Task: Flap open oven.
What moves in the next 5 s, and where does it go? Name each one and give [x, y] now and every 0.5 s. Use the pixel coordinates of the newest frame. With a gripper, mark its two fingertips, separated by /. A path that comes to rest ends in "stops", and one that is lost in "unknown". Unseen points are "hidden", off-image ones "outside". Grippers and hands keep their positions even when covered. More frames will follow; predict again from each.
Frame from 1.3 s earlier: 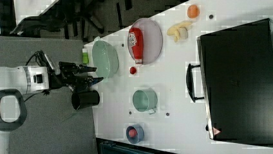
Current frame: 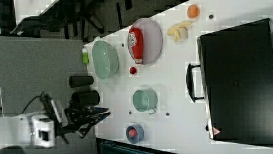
oven door with black handle: [200, 82] [200, 82] [200, 82] [200, 82] [200, 82] [199, 82] [196, 82] [194, 81] stops
black robot gripper: [110, 113]/[108, 109] [143, 102]/[140, 99] [172, 88]/[168, 85] [185, 83]/[181, 82] [193, 83]/[189, 82] [197, 83]/[193, 83] [192, 84]/[189, 83] [187, 85]/[185, 84] [183, 86]/[181, 85] [180, 86]/[178, 85] [144, 84]/[142, 82]

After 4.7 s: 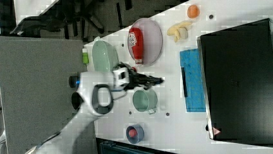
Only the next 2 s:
black robot gripper: [164, 81]/[162, 80] [129, 86]/[127, 83] [94, 91]/[92, 87] [100, 92]/[98, 88] [105, 93]/[104, 88]

